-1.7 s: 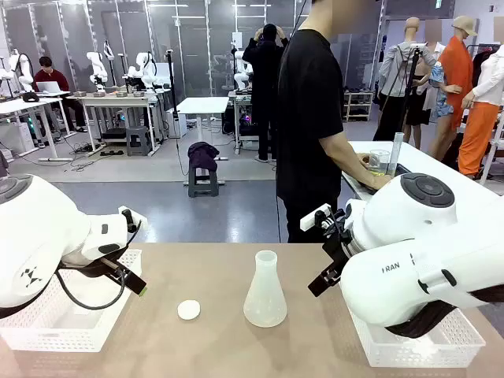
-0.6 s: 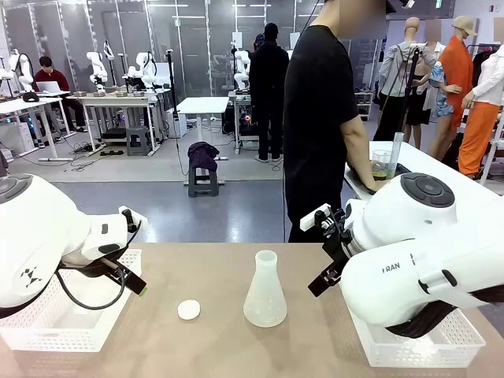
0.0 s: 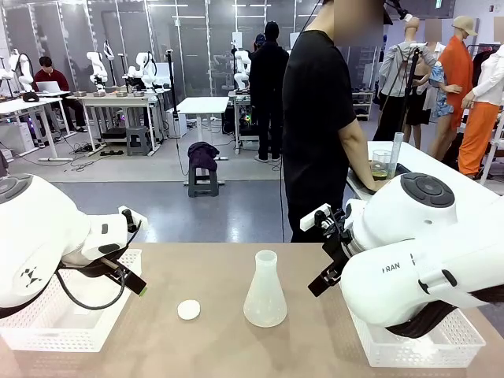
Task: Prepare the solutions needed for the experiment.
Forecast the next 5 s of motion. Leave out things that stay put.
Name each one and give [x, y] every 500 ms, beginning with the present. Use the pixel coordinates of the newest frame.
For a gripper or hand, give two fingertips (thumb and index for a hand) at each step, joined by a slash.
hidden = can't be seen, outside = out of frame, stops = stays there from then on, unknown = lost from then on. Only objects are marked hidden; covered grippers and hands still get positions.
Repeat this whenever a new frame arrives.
plastic graduated cylinder: [395, 156] [395, 156] [395, 156] [395, 156] hidden hidden hidden hidden [364, 147] [321, 147] [270, 147]
clear measuring cup with handle: [380, 163] [380, 163] [380, 163] hidden hidden hidden hidden hidden [369, 153] [348, 150] [302, 153]
hand on the left: [390, 180]/[398, 187] [390, 180]/[398, 187] [390, 180]/[398, 187] [389, 180]/[397, 187] [388, 180]/[396, 187] [383, 175]/[391, 182] [382, 169]/[389, 176] [380, 162]/[388, 169] [362, 156]/[367, 164] [324, 154]/[324, 163] [274, 155]/[272, 164]
hand on the right: [372, 161]/[373, 169] [372, 161]/[373, 169] [372, 161]/[373, 169] outside outside outside outside [366, 151]/[369, 158] [359, 143]/[367, 152] [341, 141]/[357, 153] [304, 145]/[310, 156]
robot's left gripper: [143, 292]/[118, 275] [143, 292]/[118, 275] [143, 292]/[118, 275] [144, 280]/[117, 266] [127, 225]/[107, 236] [119, 199]/[110, 223] [122, 203]/[124, 231] [121, 207]/[121, 234] [115, 207]/[118, 236] [63, 217]/[81, 255] [49, 224]/[71, 264]
robot's right gripper: [340, 272]/[313, 291] [340, 272]/[313, 291] [340, 272]/[313, 291] [339, 256]/[310, 273] [366, 227]/[329, 234] [348, 225]/[318, 199] [341, 230]/[316, 196] [344, 232]/[318, 197] [354, 239]/[324, 210] [452, 237]/[423, 247] [447, 200]/[442, 224]

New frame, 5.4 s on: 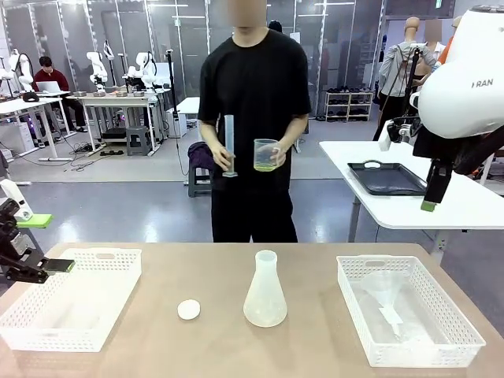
translucent plastic funnel: [386, 295] [386, 295] [386, 295] [386, 295] [386, 295] [386, 295] [386, 295] [385, 295] [384, 295] [384, 285] [385, 270]
plastic graduated cylinder: [229, 146] [212, 150] [217, 167] [222, 180] [214, 189] [200, 198] [197, 200] [204, 198] [218, 196] [223, 196] [223, 196]
clear measuring cup with handle: [266, 155] [257, 158] [268, 176] [281, 192] [280, 197] [270, 196] [265, 195] [265, 196] [271, 199] [276, 201] [279, 202]
hand on the left: [234, 156]/[230, 165] [218, 160]/[214, 169] [224, 176]/[220, 189] [229, 191]/[223, 204] [222, 200]/[215, 214] [208, 207]/[203, 222] [205, 210]/[201, 224] [212, 208]/[208, 222] [225, 207]/[220, 220] [230, 207]/[226, 220] [231, 207]/[227, 221]
hand on the right: [273, 148]/[272, 158] [265, 150]/[262, 159] [261, 167]/[275, 180] [274, 180]/[290, 197] [274, 183]/[291, 202] [265, 180]/[283, 199] [259, 180]/[279, 199] [259, 181]/[277, 200] [265, 184]/[282, 203] [269, 186]/[287, 205] [272, 187]/[290, 206]
robot's right gripper: [433, 184]/[426, 210] [436, 189]/[431, 215] [397, 204]/[414, 229] [398, 214]/[417, 235] [395, 215]/[414, 235] [389, 237]/[409, 257] [386, 259]/[405, 278] [381, 270]/[399, 289] [382, 279]/[391, 288] [387, 283]/[387, 284] [388, 273]/[388, 274]

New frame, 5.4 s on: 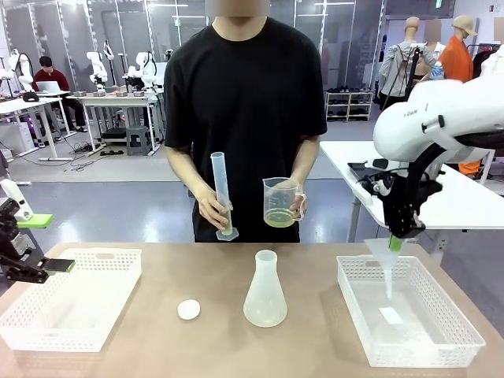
translucent plastic funnel: [386, 258] [387, 217] [382, 191] [368, 188] [312, 186] [273, 191] [262, 201] [259, 210] [268, 219] [268, 230] [267, 238]
plastic graduated cylinder: [222, 197] [216, 200] stops
hand on the left: [232, 207]/[228, 221] [224, 204]/[220, 225] [220, 203]/[217, 227] [222, 204]/[219, 227] [221, 204]/[218, 226] [221, 203]/[218, 225] [222, 203]/[220, 225] stops
robot's right gripper: [392, 248]/[393, 249] [395, 202]/[396, 203] [396, 191]/[397, 192] [393, 192]/[394, 193] [319, 180]/[319, 181] [270, 197]/[271, 198] [269, 201]/[270, 203] [274, 213]/[275, 214] [282, 222]/[283, 223] [280, 233]/[281, 235] [278, 241]/[279, 243]

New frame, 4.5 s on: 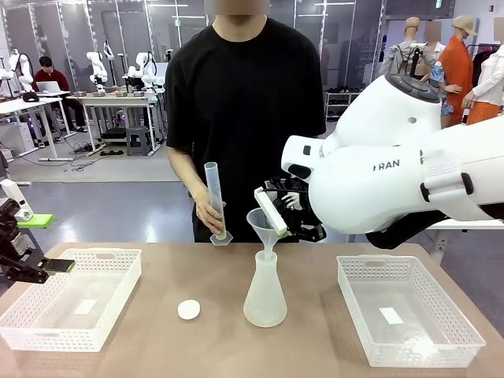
translucent plastic funnel: [268, 230] [267, 238] [265, 246] stops
plastic graduated cylinder: [216, 204] [216, 204] [215, 205] [214, 205] [214, 205] [215, 205] [215, 205] [210, 207] [206, 210] [210, 213] [212, 213]
clear measuring cup with handle: [283, 204] [283, 204] [283, 205] [283, 205] [283, 205] [283, 205] [284, 205] [291, 203] [305, 202] [317, 206] [314, 211]
hand on the left: [225, 204]/[222, 226] [225, 204]/[222, 227] [224, 205]/[221, 227] [223, 205]/[220, 227] [222, 205]/[219, 227] [223, 205]/[220, 227] [222, 205]/[219, 227] [218, 206]/[215, 228] [209, 208]/[207, 228] [204, 207]/[203, 226] [210, 206]/[206, 224]
hand on the right: [277, 189]/[295, 209] [277, 189]/[295, 209] [277, 189]/[295, 209] [277, 189]/[295, 209] [277, 189]/[295, 209] [277, 189]/[295, 209] [278, 189]/[296, 209] [284, 188]/[305, 208] [293, 192]/[320, 203] [298, 204]/[334, 195] [294, 215]/[326, 196]
robot's right gripper: [280, 233]/[281, 235] [278, 241]/[279, 243] [275, 240]/[281, 250] [274, 239]/[280, 250] [274, 239]/[280, 250] [274, 239]/[280, 250] [265, 236]/[272, 247] [306, 218]/[313, 230] [351, 225]/[355, 239] [349, 226]/[353, 239] [369, 235]/[367, 241]

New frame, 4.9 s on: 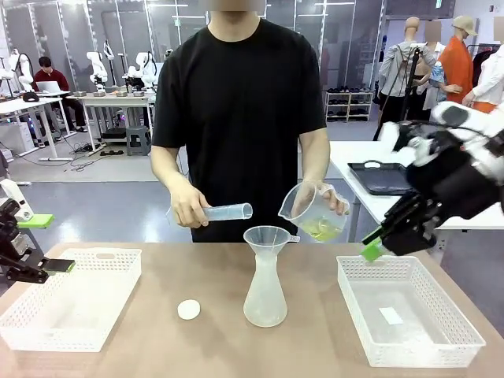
plastic graduated cylinder: [213, 213] [212, 212] [210, 209] [210, 207] [210, 206] [211, 204] [212, 199] [214, 198] [213, 202] [207, 204] [201, 206]
clear measuring cup with handle: [314, 211] [313, 210] [312, 208] [311, 208] [308, 207] [304, 205] [299, 204] [299, 203] [302, 202] [298, 202] [294, 202]
hand on the left: [209, 206]/[206, 224] [212, 203]/[207, 222] [213, 200]/[207, 219] [213, 198]/[206, 217] [213, 196]/[206, 215] [214, 195]/[206, 213] [216, 191]/[206, 208] [218, 190]/[208, 208] [217, 195]/[209, 214] [212, 199]/[208, 219] [208, 204]/[206, 224]
hand on the right: [294, 214]/[328, 196] [295, 219]/[319, 196] [295, 219]/[313, 194] [293, 216]/[307, 194] [293, 216]/[300, 191] [295, 219]/[291, 190] [295, 220]/[281, 191] [293, 218]/[287, 189] [287, 211]/[305, 187] [282, 204]/[307, 195] [276, 196]/[309, 202]
robot's right gripper: [366, 244]/[364, 253] [361, 195]/[358, 190] [350, 200]/[346, 192] [355, 194]/[353, 183] [358, 183]/[361, 169] [352, 194]/[355, 177] [351, 207]/[358, 172] stops

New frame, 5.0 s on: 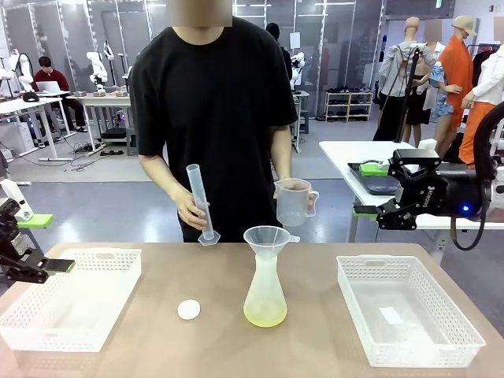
plastic graduated cylinder: [201, 206] [207, 206] [229, 205] [328, 213] [355, 235] [359, 245] [363, 254] stops
clear measuring cup with handle: [294, 202] [296, 202] [313, 202] [387, 215] [398, 257] [398, 266] [398, 275] stops
hand on the left: [208, 204]/[206, 224] [213, 203]/[213, 222] [234, 205]/[233, 218] [324, 196]/[327, 217] [361, 236]/[359, 251] [359, 243]/[361, 262] [356, 250]/[363, 272] [247, 219]/[238, 225] [190, 244]/[184, 254] stops
hand on the right: [276, 196]/[309, 202] [278, 195]/[312, 201] [296, 194]/[329, 200] [366, 206]/[406, 209] [376, 247]/[418, 241] [375, 254]/[425, 249] [375, 261]/[432, 257] [326, 235]/[334, 239] [304, 238]/[310, 243] [293, 236]/[298, 243] [283, 234]/[288, 243]
robot's right gripper: [353, 209]/[360, 171] [346, 210]/[346, 175] [334, 206]/[318, 185] [320, 206]/[297, 195] [318, 205]/[295, 195] [320, 211]/[296, 204] [309, 226]/[286, 223] [296, 234]/[273, 230] [290, 242]/[270, 240] [283, 242]/[275, 242] [278, 238]/[276, 238]

